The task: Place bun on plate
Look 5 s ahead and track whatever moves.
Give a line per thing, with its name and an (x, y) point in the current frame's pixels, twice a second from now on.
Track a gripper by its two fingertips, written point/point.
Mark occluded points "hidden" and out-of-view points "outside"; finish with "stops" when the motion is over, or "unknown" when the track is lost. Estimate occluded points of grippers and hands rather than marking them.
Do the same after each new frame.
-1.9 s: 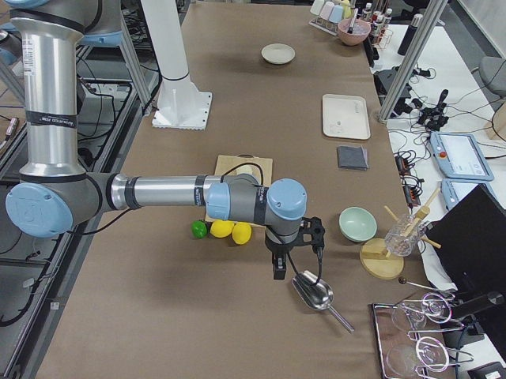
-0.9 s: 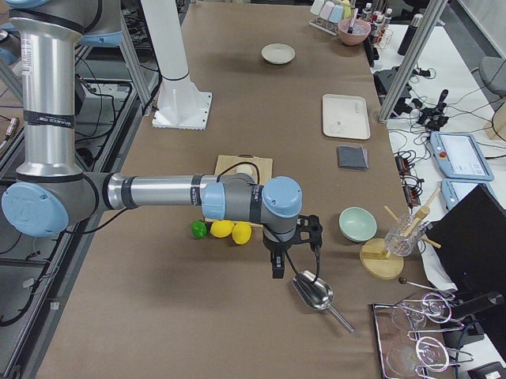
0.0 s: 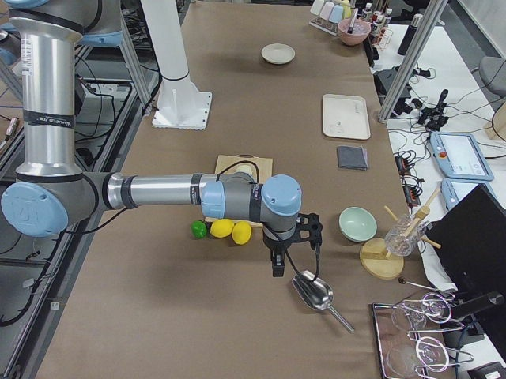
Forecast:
robot's left gripper: outside outside outside outside outside outside/(283, 1) (284, 14)/(282, 19) (282, 28)/(281, 33) (281, 42)/(280, 47) (279, 46)/(279, 47) (278, 42)/(278, 42)
robot's right gripper: (275, 241)/(277, 270) (276, 241)/(277, 270) (277, 238)/(279, 267) (277, 236)/(279, 265) (277, 236)/(279, 264) (285, 212)/(286, 238) (289, 165)/(290, 188) (282, 144)/(281, 164) stops

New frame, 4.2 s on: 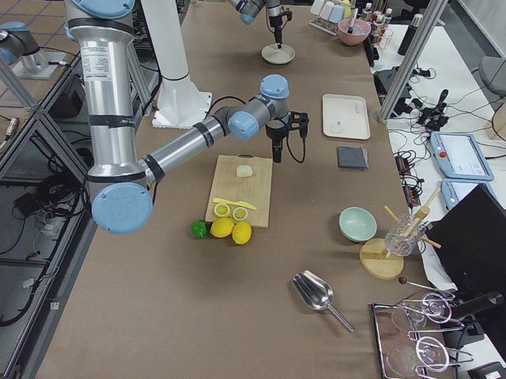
white bun: (244, 171) (244, 171) (244, 171) (244, 171) (244, 171) (244, 171) (244, 171) (244, 170) (244, 170) (247, 162) (253, 138)
round cream plate: (278, 54) (282, 55) (285, 57) (287, 65) (283, 87) (279, 94) (274, 100) (271, 104) (267, 108) stops
robot's left gripper: (280, 43)/(279, 47) (277, 46)/(277, 47) (283, 41)/(283, 41) (287, 60)/(287, 60) (281, 77)/(282, 77) (280, 79)/(280, 79) (274, 87)/(275, 87) (264, 96)/(265, 96) (263, 97)/(263, 97) (264, 91)/(265, 97) (271, 80)/(270, 87)
robot's right gripper: (279, 143)/(278, 162) (279, 143)/(278, 162) (276, 144)/(276, 163) (269, 144)/(269, 162) (257, 152)/(258, 168) (249, 162)/(251, 177) (246, 164)/(248, 179) (246, 164)/(247, 178) (244, 167)/(245, 177) (245, 163)/(245, 166) (254, 139)/(254, 141)

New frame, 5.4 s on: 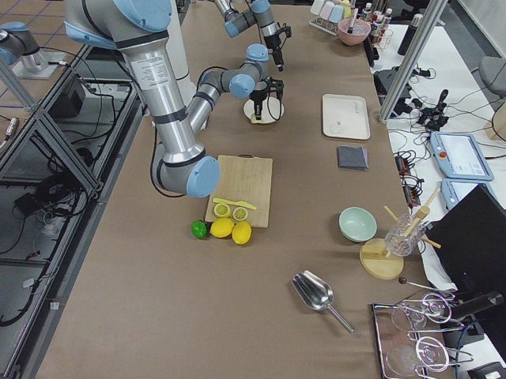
white bun: (259, 119) (261, 109) (262, 111) (262, 115) (262, 118) (262, 118) hidden hidden (262, 118) stops
robot's left gripper: (282, 65)/(281, 70) (289, 50)/(288, 56) (290, 48)/(289, 54) (292, 46)/(292, 52) (295, 37)/(295, 43) (299, 7)/(297, 14) outside outside stops
robot's right gripper: (258, 118)/(258, 120) (262, 107)/(262, 108) (263, 103)/(262, 109) (264, 96)/(262, 108) (275, 85)/(272, 99) (289, 110)/(289, 124) (287, 178)/(292, 200) (269, 238)/(272, 266) (269, 249)/(271, 278) stops

